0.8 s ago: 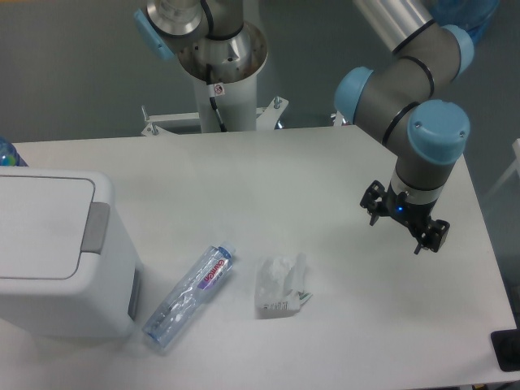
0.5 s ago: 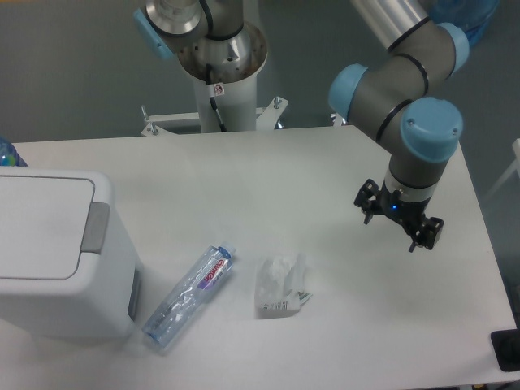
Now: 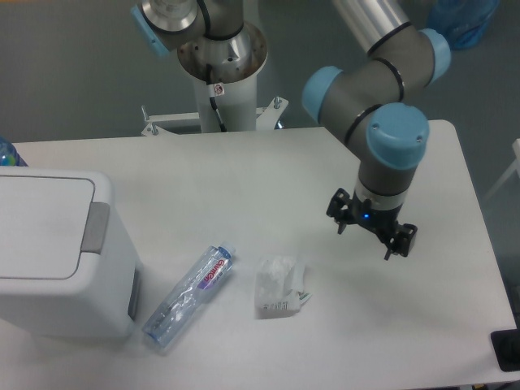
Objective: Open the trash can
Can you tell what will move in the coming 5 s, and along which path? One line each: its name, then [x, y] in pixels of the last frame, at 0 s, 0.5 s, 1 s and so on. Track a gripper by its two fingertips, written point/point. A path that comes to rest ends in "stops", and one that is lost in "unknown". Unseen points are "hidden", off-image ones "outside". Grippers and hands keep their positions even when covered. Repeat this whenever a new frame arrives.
gripper: [389, 256]/[345, 234] [357, 263]/[308, 245] [315, 283]/[254, 271] [227, 287]/[163, 273] [193, 251]/[128, 240] [172, 253]/[109, 242] [170, 251]/[107, 241] [161, 249]/[98, 240] [162, 249]/[99, 240] [163, 249]/[100, 241] [237, 257]/[173, 252]

